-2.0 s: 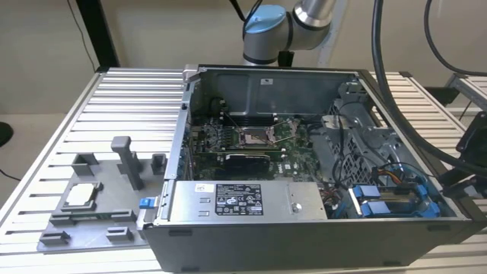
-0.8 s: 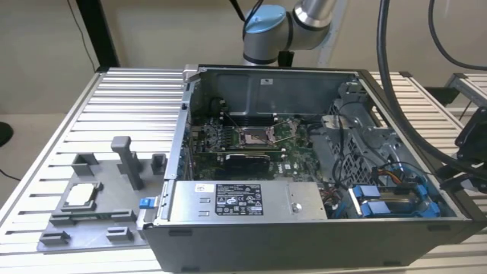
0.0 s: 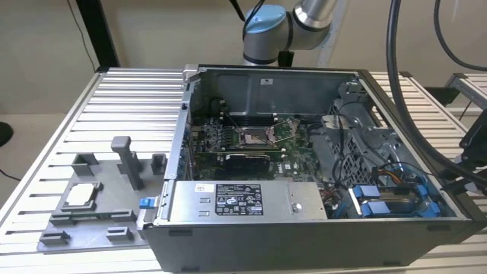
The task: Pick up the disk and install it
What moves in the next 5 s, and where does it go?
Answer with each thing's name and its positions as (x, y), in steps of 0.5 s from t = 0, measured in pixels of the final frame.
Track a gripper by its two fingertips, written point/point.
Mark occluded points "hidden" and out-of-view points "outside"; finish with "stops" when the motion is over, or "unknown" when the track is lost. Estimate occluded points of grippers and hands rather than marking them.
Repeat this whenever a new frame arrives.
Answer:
black SATA cable: (409, 166) (408, 166) (407, 165) (406, 165) (406, 164) (396, 164) (386, 163) (383, 163) stops
gripper: (446, 152)/(471, 206) (448, 182)/(448, 182) (448, 182)/(448, 182) (448, 182)/(448, 182) (447, 180)/(447, 180) (433, 181)/(433, 181) (418, 180)/(418, 180) (411, 178)/(411, 178) (414, 182)/(414, 182) (416, 189)/(416, 189) (410, 187)/(410, 187)

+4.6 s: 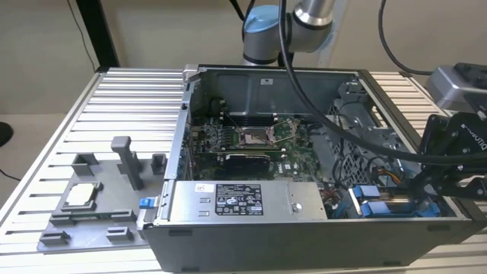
black SATA cable: (383, 164) (379, 164) (375, 163) (371, 162) stops
gripper: (416, 190)/(416, 190) (408, 185)/(408, 185) (400, 176)/(400, 176) (393, 171)/(393, 171) (394, 172)/(394, 172) (394, 172)/(394, 172) (396, 173)/(396, 173) (390, 174)/(390, 174) stops

